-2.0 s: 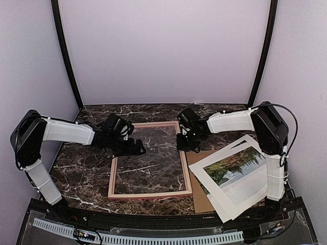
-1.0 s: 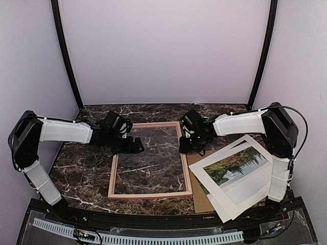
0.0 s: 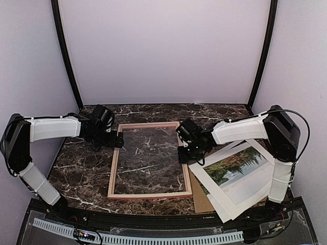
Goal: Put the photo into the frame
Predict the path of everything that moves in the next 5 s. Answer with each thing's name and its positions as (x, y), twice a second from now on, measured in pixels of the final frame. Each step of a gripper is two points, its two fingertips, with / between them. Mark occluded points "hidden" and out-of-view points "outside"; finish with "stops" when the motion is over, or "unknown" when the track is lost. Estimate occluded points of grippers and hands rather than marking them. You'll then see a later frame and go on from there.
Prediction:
pink wooden picture frame: (150, 159) (144, 159) stops
clear plastic sheet: (150, 159) (144, 159) stops
white mat border: (238, 172) (238, 172) (238, 172) (238, 172) (238, 172) (237, 171) (231, 166) (224, 162) stops
robot's left gripper: (105, 143)/(123, 143) (99, 148)/(115, 148) (103, 137)/(118, 136) (111, 135)/(126, 133) (116, 139)/(131, 138) (117, 141)/(132, 140) (118, 141)/(133, 140) (120, 141)/(135, 140) (135, 143)/(150, 145) (165, 154)/(180, 160) (188, 164)/(202, 172)
robot's right gripper: (179, 161)/(186, 160) (172, 163)/(179, 162) (191, 148)/(201, 147) (222, 147)/(235, 150) (231, 138)/(242, 142) (228, 138)/(239, 142) (217, 133)/(226, 136) (205, 134)/(211, 134) (200, 142)/(205, 139) (235, 144)/(245, 145) (252, 152)/(262, 158)

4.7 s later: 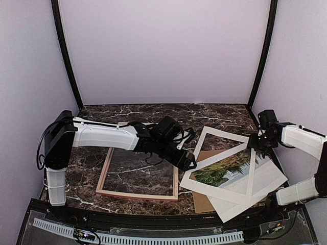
white mat border: (223, 163) (223, 163) (223, 163) (222, 163) (221, 162) (220, 162) (220, 162) (220, 160) (222, 145) (224, 131) (162, 112)
robot's left gripper: (181, 158)/(195, 166) (187, 166)/(201, 174) (186, 167)/(200, 173) (186, 167)/(199, 173) (186, 166)/(199, 173) (186, 166)/(199, 173) (186, 166)/(199, 173) (186, 166)/(199, 173) (185, 166)/(200, 173) (163, 129)/(180, 133) (96, 119)/(115, 116)
robot's right gripper: (248, 146)/(259, 150) (251, 154)/(261, 159) (250, 154)/(258, 160) (250, 152)/(255, 157) (248, 149)/(251, 153) (248, 150)/(250, 152) (247, 152)/(249, 154) (246, 154)/(248, 156) (251, 139)/(251, 139) (245, 104)/(246, 104) (169, 72)/(170, 72)

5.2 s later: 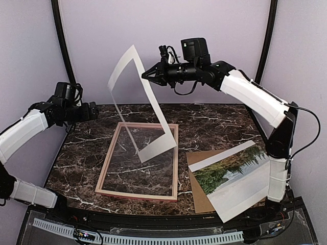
white mat border: (140, 105) (142, 132) (143, 156) (141, 157) (140, 156) (140, 156) (147, 155) (159, 152) (185, 146) (211, 143) (220, 148)
robot's left gripper: (81, 117)/(99, 112) (76, 120)/(94, 116) (81, 129)/(99, 124) (84, 130)/(102, 125) (88, 131)/(105, 127) (92, 133)/(110, 129) (94, 134)/(111, 130) (95, 134)/(112, 131) (99, 138)/(116, 136) (104, 134)/(120, 133) (105, 140)/(117, 140)
robot's right gripper: (144, 76)/(144, 76) (168, 121)/(168, 121) (172, 138)/(172, 138) (168, 141)/(168, 141) (166, 139)/(166, 139) (168, 142)/(168, 142) (169, 142)/(169, 142) (182, 135)/(182, 135) (217, 121)/(217, 121) (242, 126)/(242, 126) (248, 126)/(248, 127)

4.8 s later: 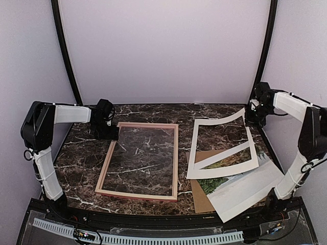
pink wooden picture frame: (143, 159) (143, 159) (138, 161) (137, 163) (137, 165) (137, 167) (137, 167) (138, 166) (140, 165) (149, 159) (157, 153)
clear plastic sheet: (143, 159) (143, 159) (138, 161) (137, 163) (137, 165) (137, 167) (137, 167) (138, 166) (140, 164) (149, 156) (158, 147)
white mat border: (221, 146) (218, 151) (217, 152) (219, 153) (223, 155) (226, 156) (226, 156) (227, 156) (228, 156) (233, 155) (237, 153)
landscape photo: (237, 176) (237, 176) (237, 176) (238, 176) (239, 177) (240, 177) (240, 177) (240, 177) (241, 177) (244, 176) (246, 176)
brown backing board: (226, 178) (226, 178) (226, 178) (228, 179) (231, 179) (234, 180) (234, 180) (234, 180) (235, 180) (239, 179) (242, 179)
robot's left gripper: (105, 138)/(118, 138) (109, 141)/(116, 141) (112, 140)/(115, 140) (119, 140)/(121, 140) (125, 139)/(127, 140) (124, 137)/(129, 140) (124, 137)/(129, 140) (123, 137)/(128, 140) (123, 137)/(128, 139) (125, 128)/(131, 131) (131, 116)/(139, 120)
robot's right gripper: (246, 125)/(247, 125) (244, 135)/(248, 136) (245, 134)/(254, 136) (199, 122)/(210, 122) (175, 135)/(183, 134) (171, 146)/(178, 144) (174, 145)/(179, 143) (178, 142)/(180, 141) (181, 138)/(181, 138) (184, 129)/(184, 129) (185, 116)/(185, 116)

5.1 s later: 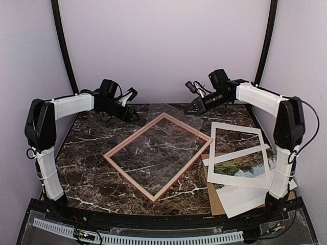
pink wooden picture frame: (159, 152) (163, 146) (160, 147) (159, 148) (159, 148) (158, 149) (155, 150) (155, 149) (154, 149) (155, 147) (150, 150)
clear plastic sheet: (159, 145) (162, 139) (159, 139) (159, 142) (159, 144) (158, 146) (156, 146) (156, 146) (156, 145) (158, 142) (169, 132)
robot's left gripper: (131, 115)/(140, 119) (132, 114)/(140, 119) (135, 112)/(143, 115) (141, 107)/(148, 112) (140, 113)/(146, 117) (138, 114)/(145, 118) (119, 135)/(128, 139) (106, 144)/(114, 147) (99, 150)/(109, 152) (100, 148)/(108, 150) (95, 148)/(103, 150)
robot's right gripper: (185, 113)/(185, 113) (182, 107)/(182, 107) (179, 109)/(180, 109) (183, 115)/(183, 115) (188, 122)/(191, 122) (190, 126)/(191, 126) (190, 126)/(190, 126) (189, 126)/(189, 126) (191, 125)/(191, 125) (194, 123)/(194, 123) (203, 118)/(203, 118)

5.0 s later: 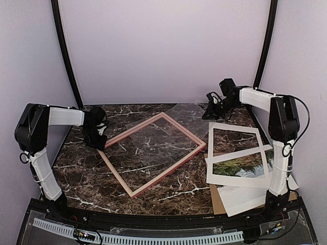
clear plastic sheet: (168, 133) (184, 122) (188, 114) (191, 109) (191, 107) (191, 106) (189, 107) (179, 112) (167, 118) (165, 121) (166, 126)
robot's left gripper: (95, 148)/(103, 150) (95, 149)/(102, 150) (95, 145)/(108, 146) (110, 140)/(122, 142) (116, 142)/(123, 144) (110, 150)/(116, 151) (105, 161)/(114, 159) (108, 112)/(121, 111) (128, 93)/(134, 99) (138, 103)/(138, 107) (137, 109)/(137, 111)
robot's right gripper: (203, 118)/(203, 118) (212, 104)/(212, 104) (214, 91)/(214, 91) (215, 89)/(215, 90) (215, 92)/(215, 92) (216, 89)/(216, 89) (211, 87)/(211, 87) (194, 92)/(194, 92) (189, 98)/(189, 98) (191, 98)/(191, 98) (197, 96)/(197, 96)

